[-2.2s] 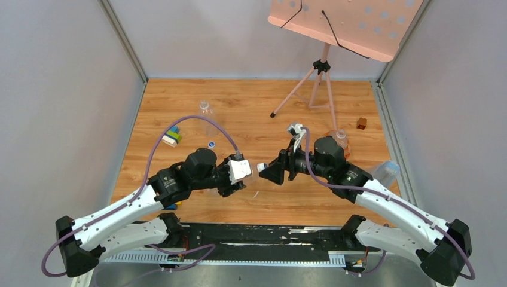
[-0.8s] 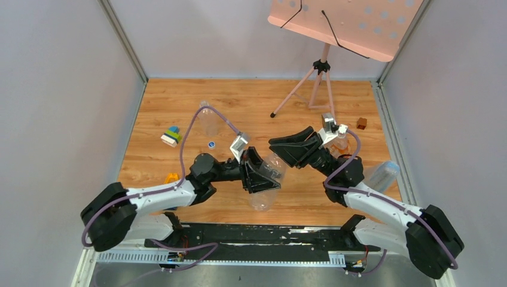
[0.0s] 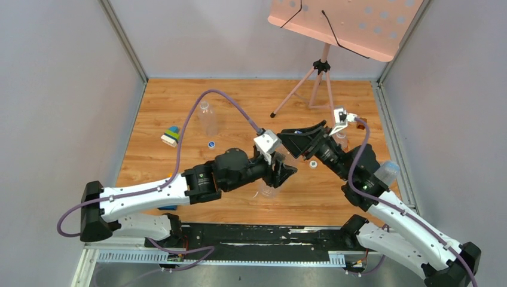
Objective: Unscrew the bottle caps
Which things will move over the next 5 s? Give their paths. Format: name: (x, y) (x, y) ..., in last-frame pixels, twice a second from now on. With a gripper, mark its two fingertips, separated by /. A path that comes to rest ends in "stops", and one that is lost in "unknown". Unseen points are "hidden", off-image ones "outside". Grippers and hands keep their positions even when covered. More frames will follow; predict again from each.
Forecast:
clear plastic bottle: (276, 167) hidden hidden hidden (265, 177) (268, 168) (270, 163) (268, 166) (268, 170) (270, 178) (266, 171)
robot's left gripper: (287, 158)/(297, 170) (271, 157)/(284, 166) (265, 156)/(279, 165) (264, 156)/(278, 164) (270, 168)/(279, 178) (281, 170)/(283, 180) (274, 157)/(285, 166) (267, 158)/(279, 167) (267, 158)/(279, 167) (277, 169)/(283, 179) (286, 182)/(282, 193)
robot's right gripper: (276, 134)/(281, 131) (272, 135)/(282, 136) (275, 133)/(281, 135) (274, 135)/(279, 136) (277, 149)/(278, 147) (280, 152)/(277, 146) (282, 131)/(286, 127) (272, 133)/(279, 134) (273, 134)/(277, 134) (276, 146)/(278, 143) (278, 164)/(275, 155)

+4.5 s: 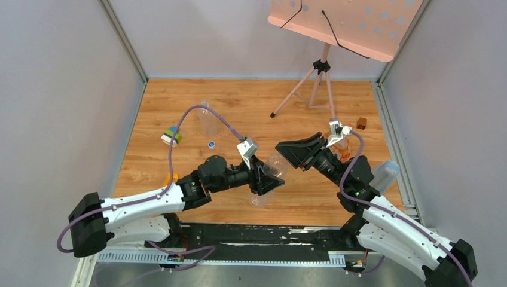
clear plastic bottle: (270, 178) (266, 171) (261, 163) (250, 165) (234, 178) (234, 179) (235, 180) (235, 181) stops
white and blue bottle cap: hidden hidden hidden (273, 143) (264, 165) (264, 167) (264, 169) (265, 172) stops
robot's left gripper: (277, 170)/(284, 179) (286, 183)/(282, 194) (283, 182)/(278, 193) (253, 160)/(260, 171) (241, 170)/(245, 185) (240, 170)/(244, 185) (245, 173)/(247, 189) (242, 173)/(245, 188) stops
robot's right gripper: (276, 146)/(278, 143) (278, 165)/(274, 157) (282, 179)/(276, 156) (282, 148)/(292, 137) (266, 162)/(273, 158) (264, 168)/(266, 166) (269, 176)/(270, 171) (266, 173)/(269, 167) (264, 174)/(267, 168) (264, 174)/(266, 171) (263, 178)/(264, 174)

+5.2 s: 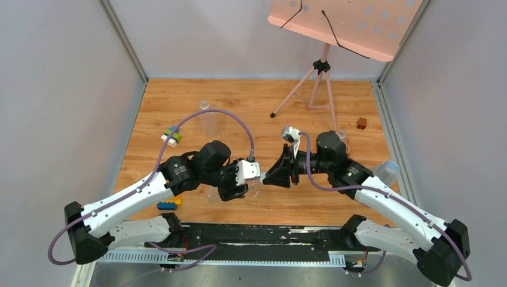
clear plastic bottle: (235, 187) (236, 199) (244, 209) (247, 216) (251, 206) (234, 178) hidden hidden hidden (235, 181) (240, 186)
white and blue bottle cap: (264, 178) (261, 185) (268, 194) (272, 203) (277, 191) (263, 164) (262, 158) hidden hidden (265, 170) (267, 175)
robot's left gripper: (244, 182)/(245, 197) (244, 196)/(244, 210) (253, 208)/(249, 221) (258, 219)/(251, 230) (262, 216)/(255, 227) (238, 172)/(244, 185) (234, 161)/(240, 174) (235, 160)/(240, 174) (236, 161)/(241, 175) (241, 173)/(244, 187) (246, 184)/(247, 197)
robot's right gripper: (263, 181)/(264, 176) (260, 189)/(260, 182) (267, 197)/(265, 188) (272, 206)/(269, 196) (273, 206)/(266, 182) (272, 177)/(282, 160) (267, 161)/(278, 160) (258, 160)/(266, 162) (260, 157)/(262, 158) (262, 173)/(263, 167) (272, 199)/(266, 168)

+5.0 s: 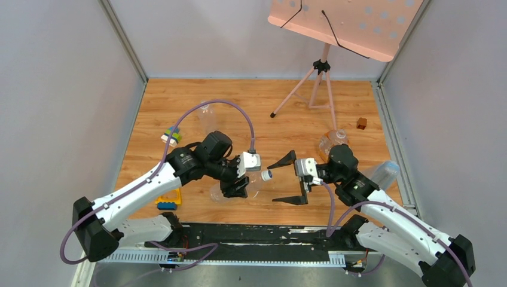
clear plastic bottle: (239, 186) (236, 178) (232, 171) (232, 172) (233, 173) (233, 174) (233, 175) (237, 178) (243, 187) (244, 196) (235, 186)
white and blue bottle cap: (266, 174) (263, 167) (260, 159) (261, 159) (261, 160) (261, 160) (261, 163) (265, 168) (273, 179) (274, 189) (264, 177)
robot's left gripper: (245, 183)/(247, 196) (234, 167)/(239, 181) (235, 164)/(239, 178) (234, 164)/(239, 177) (234, 166)/(239, 180) (238, 166)/(242, 180) (240, 168)/(243, 182) (241, 169)/(244, 184) (252, 188)/(251, 202) (254, 196)/(251, 210) (242, 183)/(243, 196)
robot's right gripper: (272, 199)/(267, 168) (266, 162)/(277, 156) (258, 156)/(264, 159) (257, 159)/(260, 159) (267, 169)/(272, 168) (269, 164)/(280, 163) (261, 160)/(268, 160) (263, 164)/(264, 162) (275, 184)/(273, 175) (280, 195)/(276, 179) (274, 176)/(277, 148)

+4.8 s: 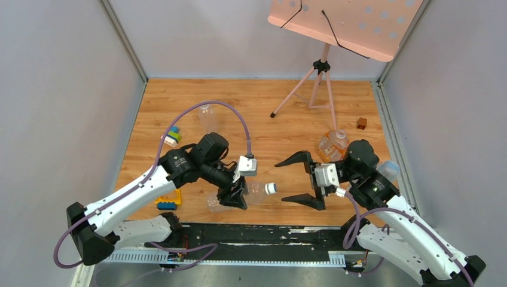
clear plastic bottle: (240, 197) (227, 169) (227, 165) (228, 165) (228, 166) (228, 166) (225, 166) (237, 175) (229, 177) (225, 170) (229, 168)
white and blue bottle cap: (271, 189) (252, 158) (255, 153) (258, 152) (259, 154) (259, 154) (258, 154) (269, 164) (269, 136) (262, 143) (259, 142)
robot's left gripper: (248, 195)/(247, 208) (229, 162)/(234, 177) (228, 152)/(234, 165) (230, 150)/(236, 164) (232, 151)/(237, 165) (232, 151)/(237, 165) (232, 152)/(237, 165) (240, 162)/(245, 176) (241, 180)/(244, 194) (228, 163)/(237, 175) (235, 161)/(243, 173)
robot's right gripper: (281, 198)/(275, 166) (271, 151)/(282, 149) (269, 146)/(274, 159) (260, 145)/(265, 159) (256, 147)/(259, 157) (256, 148)/(259, 156) (257, 148)/(259, 153) (262, 157)/(263, 154) (273, 157)/(274, 149) (262, 145)/(268, 144) (255, 137)/(263, 136)

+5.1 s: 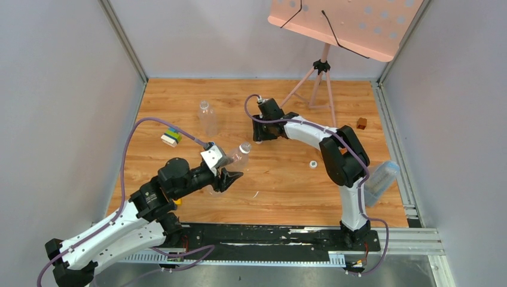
clear plastic bottle: (230, 167) (230, 167) (230, 166) (232, 165) (233, 166) (233, 166) (254, 149) (274, 145) stops
robot's left gripper: (235, 161)/(243, 172) (234, 159)/(243, 171) (232, 160)/(241, 171) (232, 157)/(242, 167) (238, 156)/(247, 167) (238, 157)/(247, 168) (226, 151)/(244, 166) (218, 154)/(238, 165) (215, 153)/(236, 165) (215, 154)/(236, 165) (210, 151)/(232, 161)
robot's right gripper: (255, 139)/(263, 138) (251, 139)/(266, 136) (255, 140)/(270, 138) (263, 125)/(275, 119) (243, 143)/(251, 139) (243, 143)/(245, 142) (259, 131)/(266, 129) (270, 128)/(277, 127) (268, 129)/(278, 126) (266, 129)/(281, 126) (274, 118)/(299, 114)

